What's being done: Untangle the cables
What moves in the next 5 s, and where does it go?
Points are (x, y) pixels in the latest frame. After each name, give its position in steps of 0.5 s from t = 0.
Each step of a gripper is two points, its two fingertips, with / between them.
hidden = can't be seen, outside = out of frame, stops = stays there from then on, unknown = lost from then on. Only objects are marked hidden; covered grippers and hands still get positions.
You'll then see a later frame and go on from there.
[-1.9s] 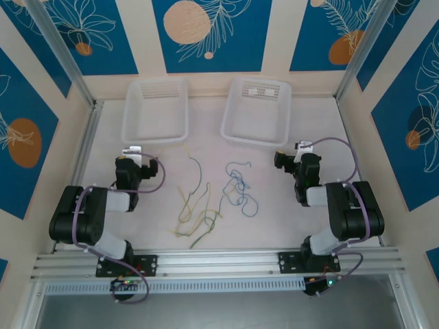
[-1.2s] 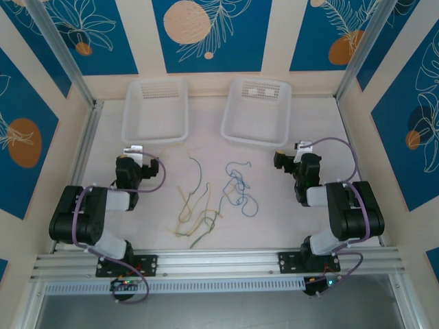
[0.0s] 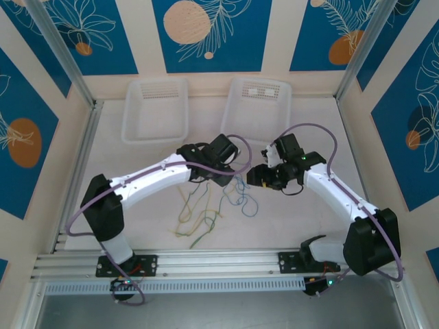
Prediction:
blue cable: (243, 196) (243, 196) (243, 196) (243, 197) (240, 195) (244, 182) (246, 176) stops
blue cable: (236, 178) (236, 178) (236, 178) (236, 180) (234, 180) (235, 173) (237, 171) stops
robot's left gripper: (219, 170)/(227, 176) (221, 159)/(232, 165) (222, 165)/(232, 171) (222, 166)/(232, 171) (221, 168)/(231, 173) (226, 162)/(236, 167) (237, 159)/(240, 161) (237, 160)/(237, 160) (232, 158)/(232, 158) stops
robot's right gripper: (248, 182)/(260, 185) (246, 182)/(258, 185) (237, 184)/(247, 186) (237, 187)/(242, 188) (239, 180)/(239, 180) (244, 168)/(244, 168) (245, 158)/(245, 158) (248, 156)/(248, 156) (252, 161)/(255, 162) (252, 168)/(258, 170) (249, 182)/(258, 186)

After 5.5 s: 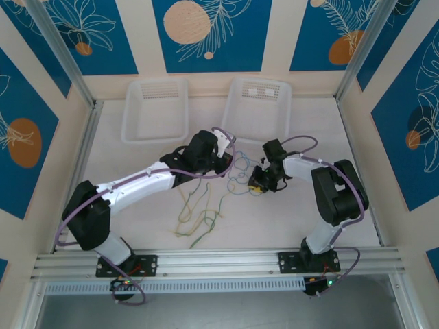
blue cable: (247, 179) (245, 165) (244, 152) (247, 147) (253, 146) (259, 125) (260, 107) (258, 111) (258, 120) stops
blue cable: (237, 169) (237, 159) (237, 150) (232, 148) (226, 148) (225, 149) (226, 149) (226, 149) (230, 150) (238, 154) (245, 163)
robot's left gripper: (232, 158)/(232, 158) (232, 160)/(232, 160) (231, 146)/(231, 146) (220, 134)/(220, 134) (213, 130)/(213, 130) (215, 133)/(215, 133) (216, 135)/(216, 135) (217, 134)/(217, 134) (219, 135)/(220, 135) (233, 141)/(233, 141) (238, 141)/(238, 141)
robot's right gripper: (250, 187)/(253, 189) (246, 175)/(246, 175) (250, 147)/(250, 147) (265, 145)/(265, 145) (266, 145)/(266, 145) (273, 116)/(273, 116) (270, 99)/(270, 99) (263, 102)/(264, 102) (261, 104)/(271, 109) (243, 157)/(250, 153) (232, 170)/(239, 160)

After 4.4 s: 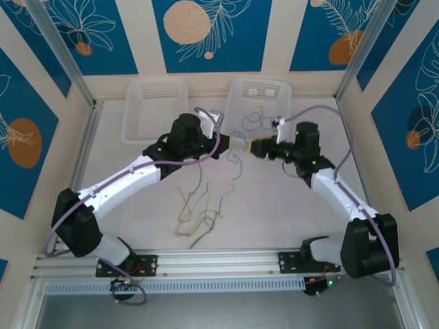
blue cable: (237, 151) (246, 162) (245, 164) (243, 160) (252, 148) (263, 128) (266, 113) (262, 115) (260, 114) (256, 119) (255, 123)
robot's left gripper: (229, 139)/(230, 139) (237, 142)/(237, 142) (239, 141)/(239, 141) (223, 138)/(229, 139) (206, 137)/(214, 138) (204, 141)/(212, 142) (201, 142)/(209, 143) (198, 144)/(206, 145) stops
robot's right gripper: (248, 143)/(256, 140) (234, 169)/(241, 160) (233, 163)/(233, 163) (237, 160)/(237, 160) (246, 147)/(246, 147) (256, 110)/(256, 110) (261, 85)/(261, 85) (255, 94)/(255, 94) (255, 98)/(255, 98) (254, 103)/(259, 104) (258, 109)/(261, 110)

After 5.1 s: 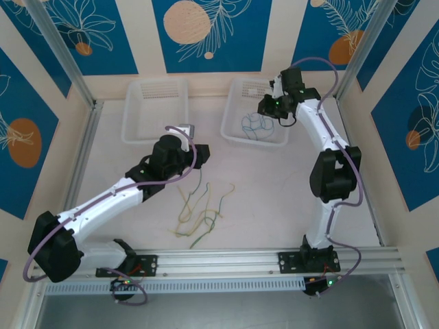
long yellow and green cable: (187, 182) (187, 182) (187, 182) (187, 182) (187, 182) (188, 186) (189, 190) (190, 189) (192, 173) (194, 164) (196, 158)
yellow cable: (198, 215) (198, 215) (198, 215) (198, 215) (198, 215) (198, 216) (198, 218) (199, 212) (203, 195) (203, 185) (202, 178)
green and yellow cable: (209, 220) (209, 220) (209, 220) (209, 220) (209, 220) (212, 222) (215, 224) (214, 219) (223, 199) (228, 189) (231, 182)
robot's left gripper: (199, 146)/(207, 147) (199, 148)/(207, 148) (196, 148)/(207, 149) (171, 160)/(186, 163) (178, 194)/(191, 198) (180, 204)/(194, 209) (189, 206)/(195, 208) (195, 193)/(198, 195) (188, 193)/(193, 195) (181, 183)/(188, 185) (184, 178)/(195, 182)
robot's right gripper: (260, 111)/(263, 112) (260, 116)/(263, 117) (256, 112)/(260, 112) (227, 158)/(233, 154) (210, 196)/(215, 194) (206, 213)/(214, 209) (209, 213)/(211, 213) (211, 202)/(211, 201) (217, 183)/(218, 183) (221, 179)/(221, 179) (221, 171)/(222, 171)

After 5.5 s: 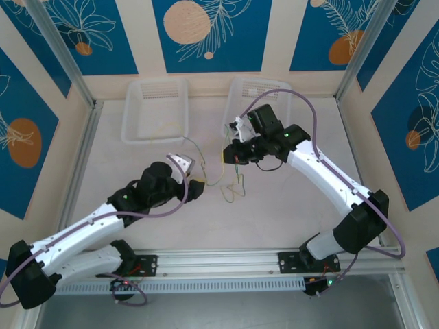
long yellow and green cable: (198, 153) (201, 148) (202, 143) (202, 143) (212, 151) (223, 152) (220, 157) (204, 165) (206, 168) (209, 172) (210, 175)
yellow cable: (202, 171) (204, 165) (204, 159) (202, 159) (203, 166) (208, 163) (206, 164) (200, 166) (198, 158) (196, 149) (193, 142)
green and yellow cable: (234, 175) (232, 173) (233, 172) (241, 169) (255, 164) (280, 164) (276, 166) (255, 180) (259, 185) (262, 190) (263, 193)
robot's left gripper: (189, 174)/(203, 182) (194, 171)/(211, 183) (198, 170)/(205, 175) (200, 173)/(200, 173) (195, 176)/(195, 176) (190, 177)/(190, 177) (189, 178)/(189, 178) (198, 174)/(198, 174) (198, 173)/(198, 173) (194, 169)/(194, 169) (183, 156)/(183, 156)
robot's right gripper: (222, 160)/(223, 160) (219, 154)/(219, 154) (218, 156)/(218, 156) (224, 154)/(224, 154) (245, 144)/(245, 144) (275, 144)/(275, 144) (269, 150)/(270, 150) (237, 170)/(237, 170) (238, 174)/(238, 174) (247, 175)/(247, 175) (250, 179)/(250, 179)

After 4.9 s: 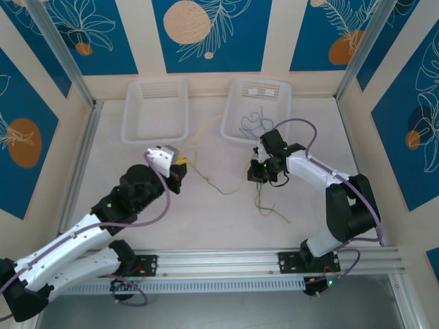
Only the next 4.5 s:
long yellow and green cable: (211, 175) (207, 177) (204, 180) (202, 182) (200, 182) (195, 180) (192, 179) (191, 179) (188, 176) (185, 172)
yellow cable: (195, 143) (187, 137) (179, 132) (170, 120) (164, 112) (168, 118) (168, 122) stops
green and yellow cable: (265, 194) (257, 189) (249, 184) (245, 183) (244, 184) (243, 181) (240, 180) (237, 179) stops
robot's left gripper: (186, 160)/(186, 160) (183, 160)/(183, 160) (178, 146)/(179, 146) (164, 121)/(164, 121) (161, 106)/(161, 106) (159, 102)/(166, 102) (152, 107)/(162, 106) (182, 141)/(198, 150) (216, 173)/(232, 190) (217, 174)/(218, 174)
robot's right gripper: (250, 179)/(250, 179) (247, 179)/(247, 179) (235, 171)/(235, 171) (233, 171)/(233, 171) (231, 172)/(231, 172) (229, 170)/(229, 170) (228, 166)/(228, 166) (225, 167)/(225, 167) stops

